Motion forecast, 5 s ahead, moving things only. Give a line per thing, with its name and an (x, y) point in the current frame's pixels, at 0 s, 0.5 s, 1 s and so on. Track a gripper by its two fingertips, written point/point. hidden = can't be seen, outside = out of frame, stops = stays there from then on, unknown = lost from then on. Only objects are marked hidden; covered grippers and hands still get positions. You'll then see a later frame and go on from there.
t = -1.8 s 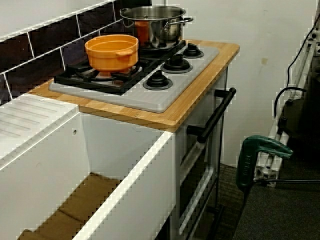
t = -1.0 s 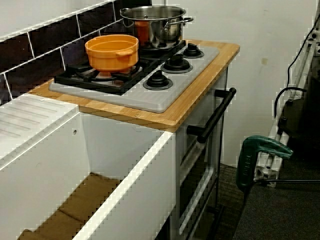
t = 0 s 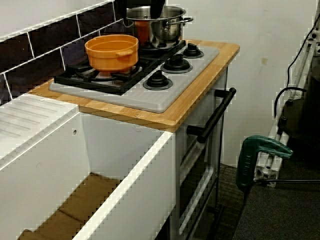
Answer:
orange pot: (112, 53) (110, 51) (108, 50) (106, 51) (105, 52) (104, 53) (104, 51) (105, 48) hidden hidden hidden
black robot gripper: (123, 17)/(155, 19) (114, 35)/(146, 36) (109, 46)/(141, 47) (111, 47)/(143, 48) (113, 48)/(145, 49) (116, 48)/(146, 50) (120, 47)/(141, 50) (125, 46)/(136, 50) outside outside outside

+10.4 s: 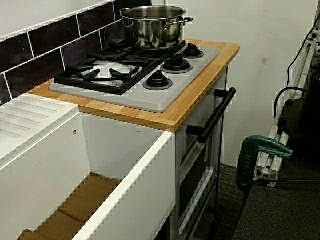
orange pot: hidden hidden hidden hidden hidden (102, 0) (99, 13) (95, 29) (91, 46) (96, 49) (102, 49)
black robot gripper: outside outside outside outside outside outside outside outside (106, 51)/(111, 55) (109, 55)/(114, 59) (112, 56)/(118, 60)

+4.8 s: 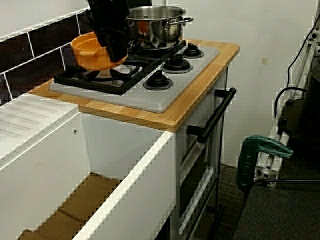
orange pot: (99, 52) (104, 48) (102, 51) (100, 55) (100, 56) (100, 56) (100, 54) (101, 51) (101, 47) (101, 43) (102, 40)
black robot gripper: (110, 58)/(116, 62) (114, 54)/(120, 58) (111, 52)/(123, 60) (108, 51)/(125, 61) (109, 45)/(129, 56) (111, 41)/(133, 52) (113, 49)/(133, 57) (113, 47)/(130, 53) (114, 44)/(128, 50) (114, 42)/(125, 47) (114, 39)/(123, 43)

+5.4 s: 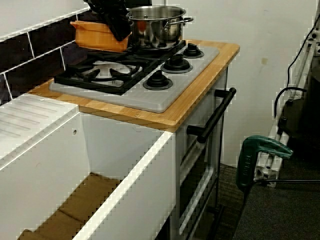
orange pot: (102, 37) (104, 46) (106, 56) (107, 60) (107, 60) (107, 60) (107, 60) (107, 60) (107, 60) (109, 60) (113, 59)
black robot gripper: (114, 37)/(121, 41) (112, 40)/(124, 44) (110, 43)/(126, 48) (110, 41)/(129, 47) (111, 37)/(132, 43) (102, 33)/(124, 40) (94, 30)/(116, 38) (87, 30)/(110, 38) (89, 41)/(109, 49) (93, 48)/(107, 54) (97, 53)/(104, 56)

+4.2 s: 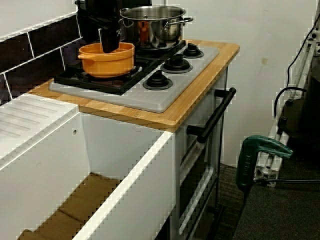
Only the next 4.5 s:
orange pot: (107, 60) (110, 60) (114, 59) (117, 54) (119, 44) (117, 29) (116, 26) (117, 43) (116, 51) (115, 53)
black robot gripper: (90, 45)/(109, 53) (94, 50)/(106, 55) (96, 51)/(103, 54) (96, 43)/(102, 46) (97, 32)/(102, 35) (94, 16)/(100, 20) (93, 14)/(99, 17) (95, 31)/(101, 35) (93, 39)/(104, 42) (88, 38)/(106, 44)

